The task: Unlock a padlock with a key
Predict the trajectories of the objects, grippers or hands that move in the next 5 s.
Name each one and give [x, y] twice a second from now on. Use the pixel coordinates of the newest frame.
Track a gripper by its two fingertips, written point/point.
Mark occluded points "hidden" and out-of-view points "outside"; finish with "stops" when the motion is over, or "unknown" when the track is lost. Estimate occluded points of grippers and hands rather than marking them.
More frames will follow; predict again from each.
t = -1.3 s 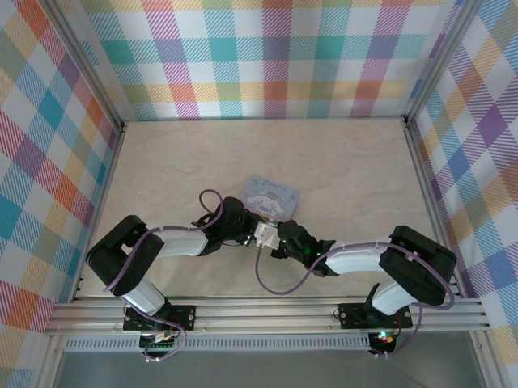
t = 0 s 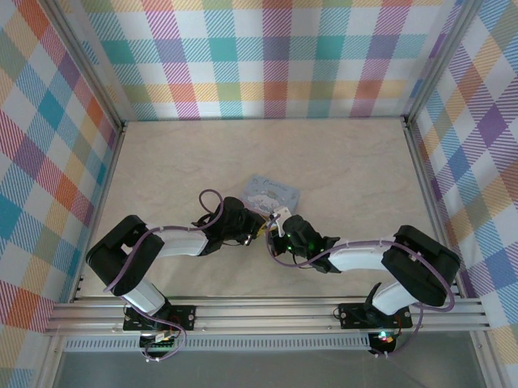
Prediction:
light blue cartoon tin box: [270, 199] [275, 197] [279, 195] [284, 192] [284, 192] [284, 192] [275, 194] [270, 196] stops
small blue padlock: hidden hidden hidden [289, 219] [288, 220] [286, 220] [283, 221] [281, 222] stops
robot's left gripper: [264, 222]/[265, 220] [261, 224]/[266, 217] [239, 219]/[249, 208] [229, 214]/[244, 202] [241, 200]/[259, 189] [246, 202]/[265, 194] [238, 212]/[257, 203] [227, 221]/[247, 211] [242, 192]/[260, 184] [257, 193]/[275, 187] [258, 193]/[276, 187]
robot's right gripper: [268, 228]/[268, 228] [275, 226]/[275, 226] [283, 224]/[284, 223] [289, 225]/[292, 226] [294, 221]/[305, 224] [288, 210]/[307, 214] [280, 201]/[299, 201] [278, 205]/[296, 202] [275, 216]/[291, 212] [270, 215]/[283, 211] [269, 215]/[279, 212]

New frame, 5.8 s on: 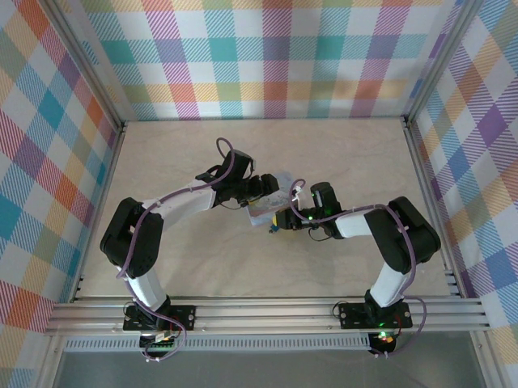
small blue padlock: [275, 226] [274, 226] [274, 227] [276, 225] [282, 224] [287, 223] [292, 231] [294, 246] [294, 262] stops
small silver key: [270, 232] [270, 232] [270, 233] [271, 231] [276, 229] [282, 228] [287, 236] [289, 252] [290, 269] stops
robot's left gripper: [259, 193]/[277, 187] [259, 193]/[277, 187] [258, 193]/[276, 187] [258, 193]/[276, 187] [258, 193]/[275, 187] [255, 192]/[274, 186] [239, 191]/[260, 186] [218, 204]/[241, 201] stops
robot's right gripper: [273, 217]/[278, 216] [275, 218]/[278, 217] [277, 218]/[278, 218] [281, 216]/[282, 216] [287, 211]/[287, 211] [292, 210]/[292, 210] [298, 222]/[298, 222] [298, 243]/[298, 243] [296, 256]/[297, 256] stops

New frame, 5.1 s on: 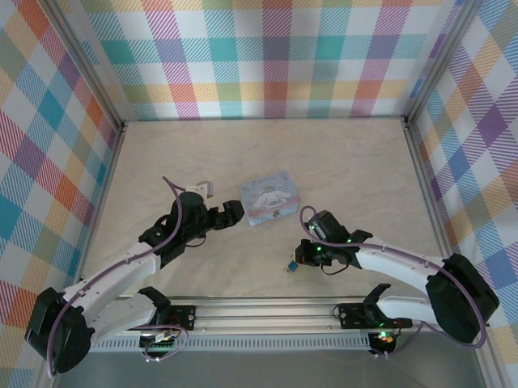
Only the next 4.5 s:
robot's left gripper: [217, 207]/[240, 204] [216, 206]/[239, 204] [210, 202]/[233, 199] [184, 198]/[210, 193] [163, 199]/[194, 194] [152, 197]/[185, 191] [146, 198]/[177, 192] [148, 199]/[177, 193] [159, 194]/[188, 192] [158, 190]/[186, 187]
robot's right gripper: [296, 255]/[296, 255] [295, 253]/[297, 253] [297, 249]/[303, 249] [302, 219]/[319, 218] [329, 187]/[359, 188] [341, 192]/[370, 192] [341, 185]/[369, 184] [346, 183]/[374, 183] stops

